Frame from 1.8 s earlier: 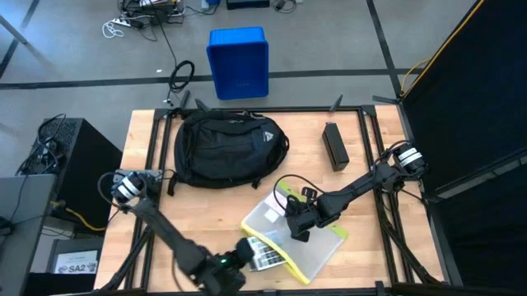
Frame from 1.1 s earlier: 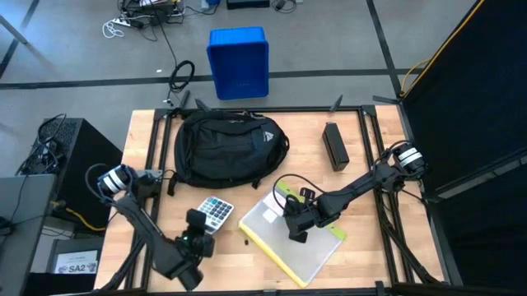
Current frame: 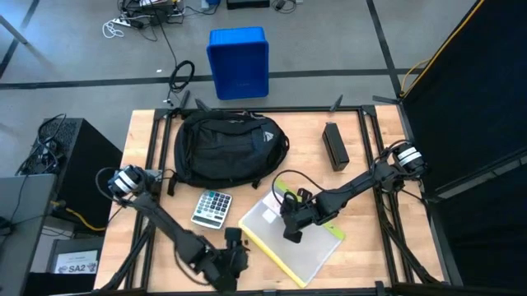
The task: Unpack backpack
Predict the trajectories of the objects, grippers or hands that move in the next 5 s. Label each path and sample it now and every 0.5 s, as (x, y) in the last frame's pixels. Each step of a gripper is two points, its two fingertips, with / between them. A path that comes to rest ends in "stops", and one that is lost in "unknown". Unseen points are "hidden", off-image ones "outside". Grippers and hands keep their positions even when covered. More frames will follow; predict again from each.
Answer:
white charger plug: (269, 215) (273, 209) stops
pale pink rectangular eraser: (275, 203) (280, 197) (284, 194) hidden hidden hidden (276, 201) (275, 203) stops
robot's left gripper: (250, 251)/(248, 264) (258, 225)/(260, 237) (265, 211)/(267, 223) (266, 211)/(268, 223) (267, 204)/(269, 219) (266, 204)/(269, 219) (267, 226)/(267, 227) (245, 229)/(245, 231) (242, 218)/(243, 228) stops
robot's right gripper: (287, 216)/(287, 216) (285, 220)/(285, 220) (285, 219)/(285, 219) (291, 195)/(291, 195) (291, 197)/(291, 197) (290, 201)/(290, 200) (290, 201)/(290, 201) (290, 201)/(290, 201) (288, 201)/(288, 201) stops

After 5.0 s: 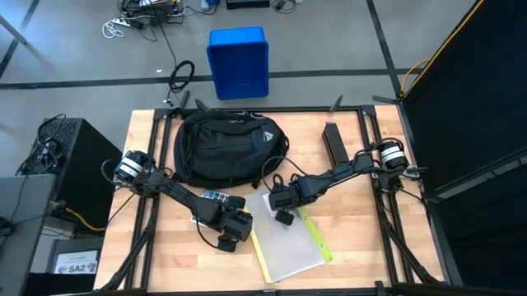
white charger plug: (273, 207) (273, 208) (273, 208) (273, 208) (273, 208) (272, 209) hidden hidden hidden hidden (191, 238)
robot's left gripper: (242, 223)/(241, 229) (241, 222)/(240, 232) (243, 218)/(245, 231) (243, 218)/(243, 232) (240, 211)/(241, 224) (243, 216)/(245, 228) (244, 221)/(245, 225) (231, 229)/(231, 233) (201, 241)/(201, 245) (192, 233)/(194, 245) (221, 243)/(220, 260)

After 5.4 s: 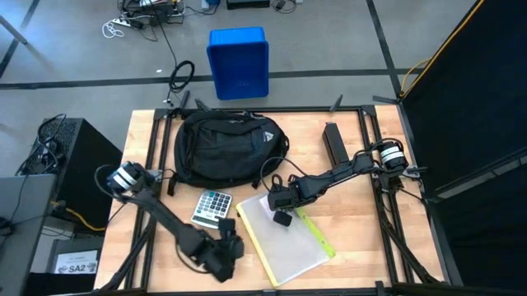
pale pink rectangular eraser: (268, 209) (267, 210) (267, 210) hidden hidden hidden hidden hidden (225, 232) hidden hidden
robot's left gripper: (241, 240)/(240, 253) (255, 224)/(255, 234) (271, 220)/(270, 231) (265, 217)/(263, 227) (265, 208)/(262, 217) (265, 201)/(265, 202) (264, 208)/(264, 210) (266, 226)/(265, 227) (240, 233)/(240, 235) (214, 251)/(213, 252) (208, 243)/(207, 249)

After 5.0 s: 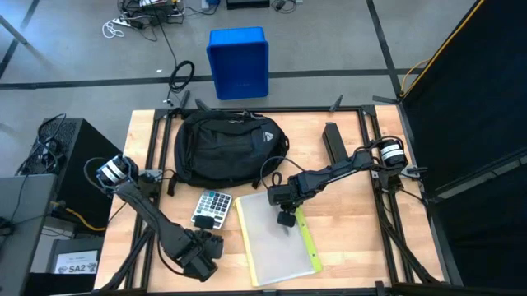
translucent pouch with yellow zipper: (278, 236) (278, 236) (278, 236) (278, 236) (278, 236) (277, 235) (276, 233) (273, 230) (281, 225) stops
robot's left gripper: (208, 243)/(207, 249) (214, 233)/(213, 241) (242, 256)/(240, 262) (240, 245)/(239, 249) (252, 242)/(251, 245) (267, 232)/(265, 236) (269, 222)/(267, 234) (267, 217)/(265, 230) (262, 217)/(259, 230) (265, 210)/(263, 223) (268, 210)/(265, 222)
robot's right gripper: (286, 206)/(286, 206) (286, 206)/(286, 206) (285, 206)/(285, 206) (284, 207)/(284, 207) (284, 207)/(284, 207) (280, 209)/(280, 209) (274, 210)/(274, 210) (268, 205)/(268, 205) (291, 196)/(291, 196) (294, 198)/(294, 198) (290, 202)/(290, 202)

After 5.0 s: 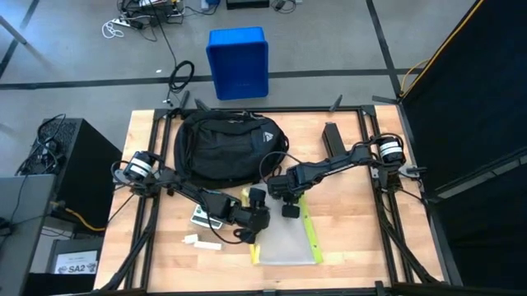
translucent pouch with yellow zipper: (282, 224) (281, 229) (281, 237) (282, 238) (283, 239) (284, 239) (286, 241) (289, 243) (286, 242) (282, 239) (285, 236)
dark pen: hidden (281, 212) (280, 220) (282, 222) (284, 224) (285, 224) hidden hidden hidden hidden hidden
robot's left gripper: (268, 210)/(265, 222) (269, 211)/(263, 220) (269, 222)/(261, 231) (268, 226)/(262, 234) (268, 226)/(262, 234) (269, 227)/(263, 235) (269, 227)/(264, 235) (268, 225)/(263, 233) (263, 233)/(257, 241) (274, 225)/(270, 234) (274, 233)/(268, 241)
robot's right gripper: (290, 202)/(290, 202) (286, 208)/(286, 208) (278, 218)/(278, 218) (285, 216)/(285, 216) (283, 217)/(283, 217) (281, 235)/(282, 226) (276, 238)/(279, 224) (282, 235)/(282, 235) (281, 230)/(281, 230) (275, 229)/(275, 229) (276, 226)/(276, 226)

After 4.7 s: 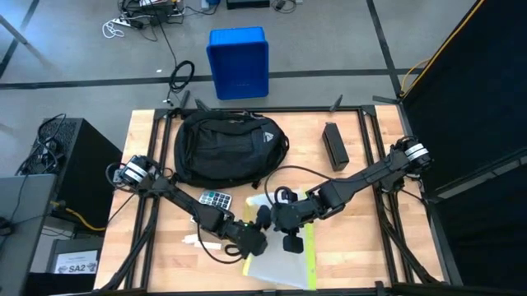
translucent pouch with yellow zipper: (280, 238) (287, 236) (291, 240) (294, 243) (292, 243) (289, 243) stops
robot's left gripper: (278, 231)/(272, 240) (273, 231)/(267, 239) (275, 230)/(269, 238) (275, 230)/(269, 238) (276, 233)/(269, 241) (278, 227)/(273, 234) (265, 229)/(261, 238) (248, 243)/(244, 254) (251, 248)/(247, 258) (258, 251)/(252, 262) (269, 243)/(263, 252)
robot's right gripper: (275, 228)/(275, 228) (277, 224)/(277, 224) (290, 225)/(290, 224) (301, 232)/(301, 232) (292, 228)/(292, 228) stops

